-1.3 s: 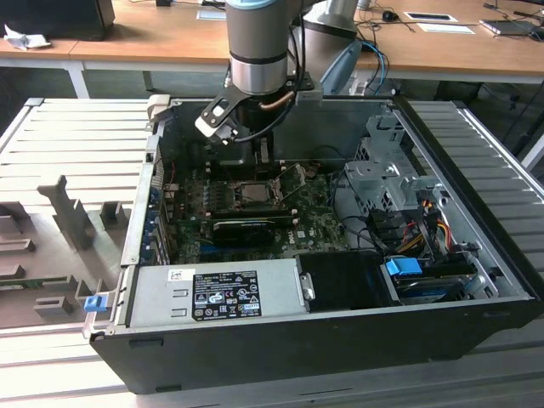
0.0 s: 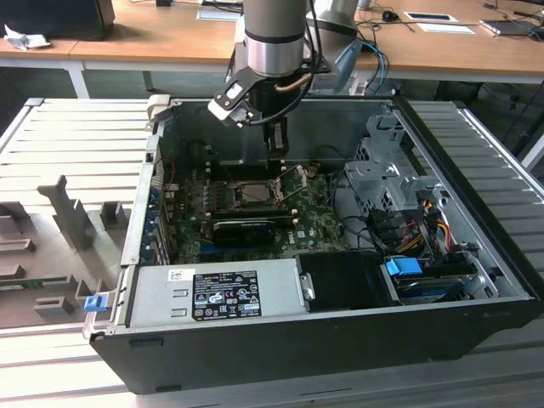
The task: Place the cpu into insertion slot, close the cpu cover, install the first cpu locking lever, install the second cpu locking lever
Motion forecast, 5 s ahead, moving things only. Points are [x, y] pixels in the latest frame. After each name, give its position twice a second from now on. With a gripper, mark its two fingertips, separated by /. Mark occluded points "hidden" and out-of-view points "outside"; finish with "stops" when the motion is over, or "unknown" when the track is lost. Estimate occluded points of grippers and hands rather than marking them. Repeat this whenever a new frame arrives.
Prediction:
gripper: [275, 174]/[275, 174] [282, 171]/[282, 171] [289, 171]/[289, 170] [296, 170]/[296, 170] [301, 171]/[301, 170] [302, 171]/[302, 171] [304, 172]/[304, 172] [313, 174]/[313, 174] [318, 177]/[318, 177] [317, 179]/[317, 178] [313, 179]/[313, 179]

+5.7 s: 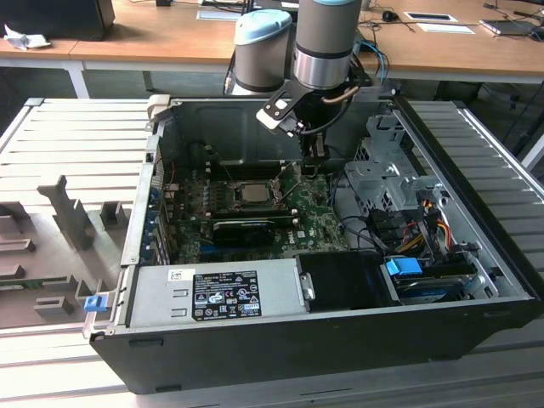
gripper: [310, 179]/[310, 179] [309, 179]/[309, 179] [308, 179]/[308, 179] [307, 179]/[307, 179] [305, 179]/[304, 179] [302, 179]/[302, 179] stops

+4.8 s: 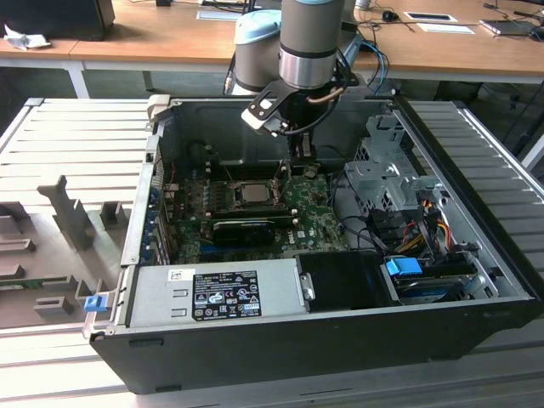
metal cpu cover: [282, 179] [282, 179] [281, 179] [280, 179] [280, 179] [278, 181] [272, 184] [267, 187] [261, 190] [256, 193] [256, 193]
gripper: [298, 180]/[298, 179] [297, 180]/[297, 179] [296, 180]/[296, 179] [295, 180]/[295, 180] [295, 180]/[295, 180] [292, 180]/[292, 180] [288, 180]/[288, 180] [283, 181]/[283, 181] [280, 187]/[280, 187] [272, 188]/[272, 188] [258, 189]/[258, 189]

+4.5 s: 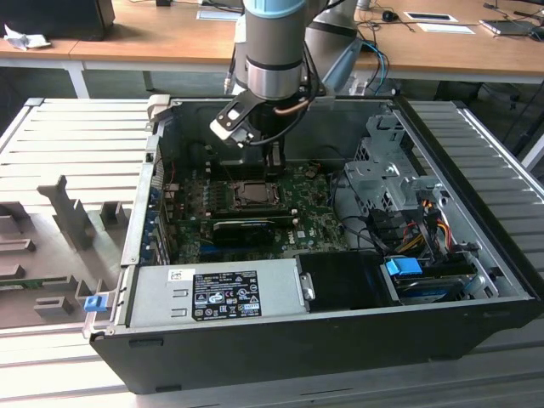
gripper: [272, 188]/[272, 188] [258, 189]/[258, 189] [255, 189]/[255, 189] [254, 189]/[254, 188] [254, 188]/[254, 188] [254, 187]/[254, 187] [255, 184]/[255, 183] [255, 179]/[255, 178] stops

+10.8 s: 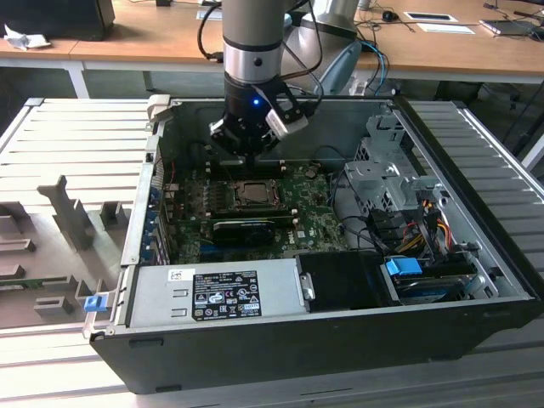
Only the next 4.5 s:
thin metal cpu locking lever: [224, 168] [224, 168] [224, 168] [224, 168] [224, 168] [224, 168] [224, 168] [227, 167] [236, 168] [250, 173]
gripper: [250, 177]/[249, 177] [249, 177]/[249, 177] [241, 178]/[240, 178] [238, 178]/[237, 178] [223, 179]/[223, 179] [215, 179]/[215, 179] [214, 177]/[213, 177] [216, 169]/[216, 169] [236, 169]/[236, 169] [250, 168]/[250, 169]

